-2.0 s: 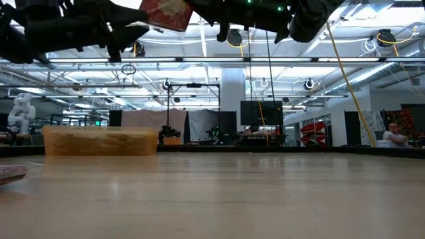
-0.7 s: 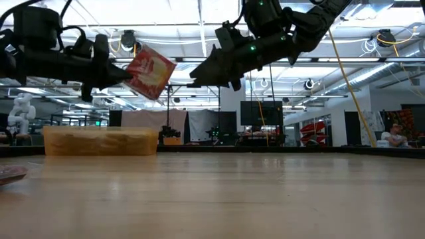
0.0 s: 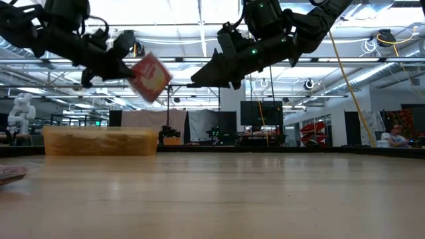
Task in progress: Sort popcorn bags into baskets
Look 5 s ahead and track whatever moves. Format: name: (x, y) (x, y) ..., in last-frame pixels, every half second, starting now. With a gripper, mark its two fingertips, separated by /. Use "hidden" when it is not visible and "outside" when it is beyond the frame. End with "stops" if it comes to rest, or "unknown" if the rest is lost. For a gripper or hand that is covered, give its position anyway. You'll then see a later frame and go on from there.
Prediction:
red popcorn bag: (149, 78) (142, 100) (135, 111) (132, 118) (126, 120) hidden hidden hidden hidden hidden hidden
robot's left gripper: (136, 74)/(137, 73) (128, 95)/(129, 95) (122, 105)/(124, 103) (119, 109)/(121, 107) (116, 112)/(125, 106) (115, 112)/(129, 104) (111, 114)/(123, 109) (119, 132)/(126, 132) (124, 119)/(131, 118) (125, 102)/(126, 95) outside
robot's right gripper: (192, 80)/(196, 84) (193, 82)/(197, 86) (195, 86)/(198, 89) (195, 86)/(199, 89) (196, 88)/(199, 91) (195, 86)/(199, 90) (193, 78)/(197, 82) (190, 77)/(195, 82) (188, 74)/(192, 81) (196, 77)/(199, 85) (205, 88)/(208, 93)

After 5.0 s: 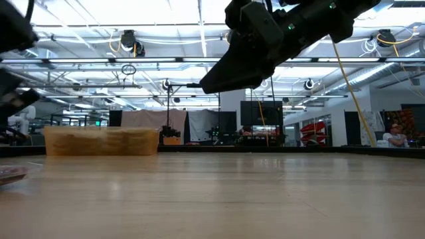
red popcorn bag: (8, 175) (8, 175) (7, 174) (15, 155) (69, 139) (135, 125) (157, 107) (194, 86) (202, 42) (193, 12) (189, 2)
robot's left gripper: outside outside outside outside (90, 100)/(90, 100) (110, 90)/(110, 89) (135, 76)/(133, 73) (135, 81)/(136, 74) (148, 61)/(146, 50) (165, 44)/(164, 27) (165, 26)/(162, 15)
robot's right gripper: (205, 88)/(208, 93) (207, 91)/(210, 95) (208, 91)/(210, 95) (202, 84)/(206, 91) (170, 65)/(182, 88) (151, 112)/(163, 122) (156, 110)/(157, 111) (205, 94)/(205, 95) (208, 46)/(208, 46) (199, 14)/(199, 15) outside

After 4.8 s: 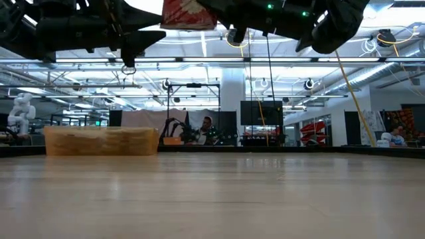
red popcorn bag: (190, 3) (188, 2) (187, 2) (171, 10) (141, 39) (111, 78) (88, 108) hidden hidden hidden hidden
robot's left gripper: (166, 35)/(163, 20) (169, 15)/(166, 5) (175, 2)/(175, 1) (158, 15)/(158, 14) (119, 50)/(119, 49) (92, 88)/(93, 87) (71, 106)/(74, 106) (65, 109)/(77, 107) (86, 100)/(97, 97) (91, 123)/(94, 123) (80, 128)/(80, 128)
robot's right gripper: outside/(196, 0) outside outside (193, 19)/(198, 26) (203, 62)/(209, 65) (203, 60)/(209, 65) (205, 65)/(210, 67) (216, 69)/(220, 72) (217, 70)/(222, 74) (217, 69)/(222, 74) (216, 54)/(220, 63)

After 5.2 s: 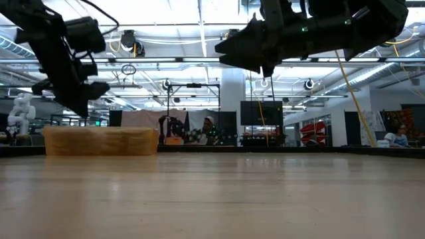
robot's left gripper: (85, 119)/(86, 119) (109, 79)/(109, 78) (109, 64)/(109, 64) (107, 77)/(106, 76) (102, 83)/(102, 83) (100, 85)/(100, 85) (100, 77)/(100, 77) (101, 71)/(101, 71) (101, 70)/(101, 70) stops
robot's right gripper: (216, 52)/(220, 61) (218, 47)/(219, 52) (244, 52)/(244, 52) (263, 72)/(263, 72) (286, 74)/(286, 74) (299, 74)/(298, 74) (320, 72)/(319, 72) (325, 62)/(325, 62) (340, 43)/(340, 43) (330, 57)/(330, 57) (330, 73)/(329, 73)

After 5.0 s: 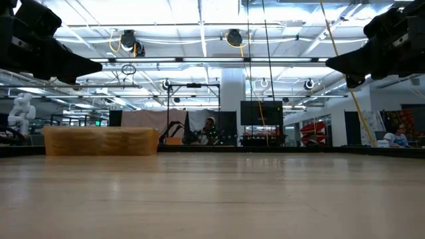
robot's left gripper: (101, 67)/(101, 67) (102, 65)/(102, 64) (93, 43)/(93, 43) (89, 28)/(89, 28) (101, 58)/(101, 58) stops
robot's right gripper: (330, 73)/(329, 73) (330, 73)/(330, 73) (333, 64)/(333, 64) stops

